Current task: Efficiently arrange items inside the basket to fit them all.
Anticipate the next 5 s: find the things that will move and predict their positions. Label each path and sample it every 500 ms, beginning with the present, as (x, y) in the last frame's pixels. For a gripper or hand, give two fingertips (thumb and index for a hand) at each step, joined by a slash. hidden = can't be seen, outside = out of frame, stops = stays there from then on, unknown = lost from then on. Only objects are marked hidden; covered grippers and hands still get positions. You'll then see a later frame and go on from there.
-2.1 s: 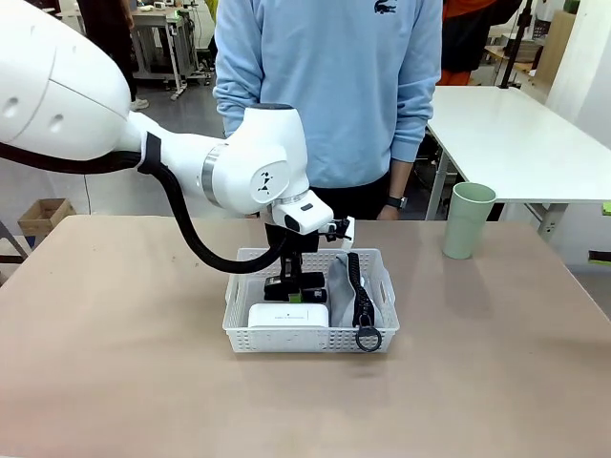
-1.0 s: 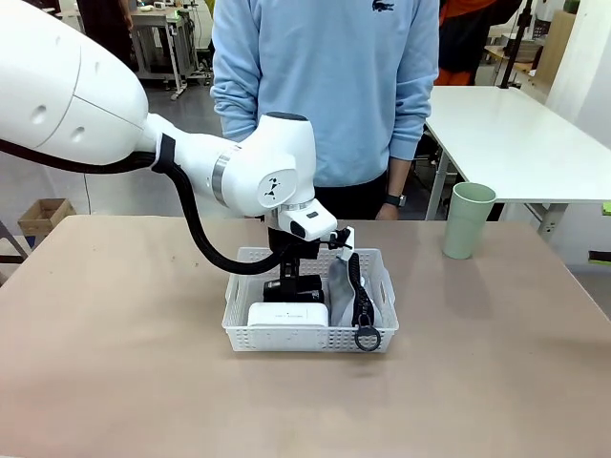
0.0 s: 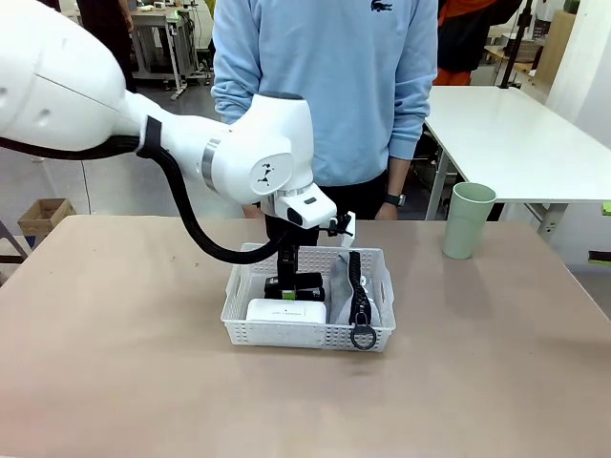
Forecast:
black stapler: (294, 287) (294, 287) (294, 287) (294, 287) (294, 291) (294, 296) (293, 302) stops
hand on the left: (264, 231)/(256, 242) (264, 231)/(256, 242) (268, 221)/(263, 234) (272, 211)/(269, 226) (274, 220)/(272, 235) (274, 241)/(271, 257) (274, 262)/(270, 278) (263, 253)/(258, 268) (249, 236)/(243, 250) (239, 230)/(232, 244) (236, 230)/(229, 244)
hand on the right: (374, 229)/(381, 241) (373, 229)/(380, 241) (350, 217)/(355, 231) (326, 205)/(329, 220) (316, 213)/(317, 228) (314, 235)/(315, 249) (312, 256)/(313, 271) (324, 249)/(327, 263) (341, 235)/(347, 248) (354, 231)/(361, 244) (357, 231)/(364, 244)
robot's left gripper: (289, 297)/(293, 267) (274, 268)/(277, 234) (121, 221)/(147, 209) outside/(27, 206) stops
robot's right gripper: (588, 255)/(600, 210) (588, 255)/(600, 210) (588, 256)/(600, 210) (588, 256)/(600, 210) (588, 255)/(600, 210) (588, 255)/(600, 210) (588, 255)/(600, 210) (583, 256)/(593, 216) (575, 248)/(581, 252) (584, 221)/(574, 241) (580, 224)/(571, 244)

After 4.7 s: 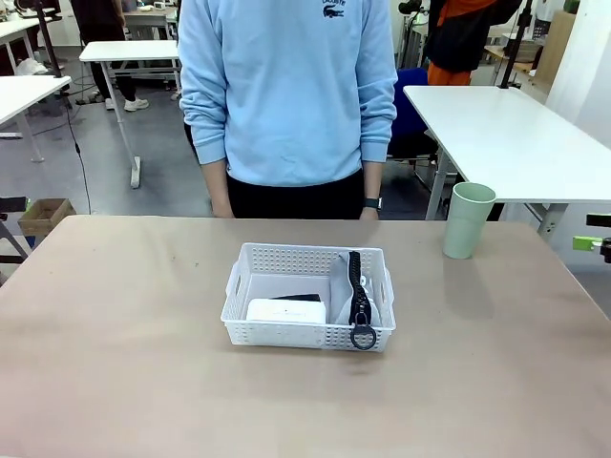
light green cup: (468, 220) (468, 220) (468, 220) (468, 220) (468, 220) (468, 220) (468, 220) (458, 221) (453, 221) stops
hand on the left: (236, 231)/(228, 244) (237, 230)/(229, 243) (241, 229)/(232, 242) (244, 227)/(237, 240) (264, 228)/(257, 241) stops
hand on the right: (358, 233)/(365, 245) (356, 230)/(363, 243) (352, 230)/(359, 243) (359, 232)/(365, 244) (372, 229)/(379, 242) stops
robot's right gripper: (584, 221)/(573, 240) (578, 223)/(568, 244) (548, 224)/(538, 250) (505, 211)/(496, 235) (490, 237)/(481, 258) (486, 234)/(478, 255) (474, 232)/(468, 251) (461, 226)/(457, 244) (454, 222)/(452, 240) (452, 220)/(449, 238) (451, 217)/(448, 234)

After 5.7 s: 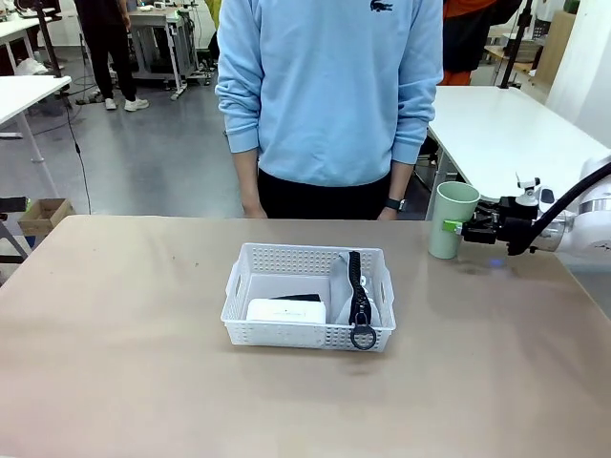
light green cup: (452, 219) (478, 218) (504, 216) (531, 215) (532, 226) (492, 209) (397, 222) (308, 241) (299, 251) (297, 260) (294, 268)
robot's right gripper: (443, 209)/(441, 221) (444, 208)/(443, 222) (450, 204)/(450, 207) (511, 209)/(516, 216) (516, 216)/(524, 234) (492, 199)/(497, 220) (351, 214)/(350, 238) (297, 237)/(296, 264) (294, 246)/(287, 273) (292, 250)/(285, 277) (289, 264)/(283, 290)

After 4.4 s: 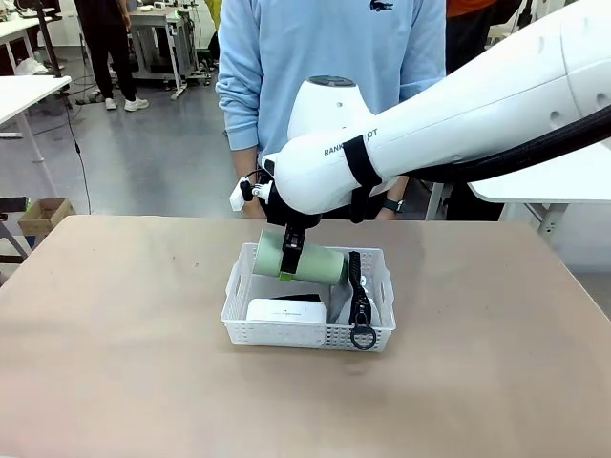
light green cup: (298, 259) (295, 266) (292, 274) (289, 280) stops
robot's right gripper: (292, 252)/(285, 278) (291, 260)/(284, 286) (287, 267)/(281, 293) (288, 266)/(282, 294) (287, 265)/(281, 294) (292, 252)/(285, 281) (351, 214)/(344, 235) (473, 209)/(468, 201) (571, 251)/(596, 225) (568, 246)/(594, 222) (570, 245)/(596, 221)

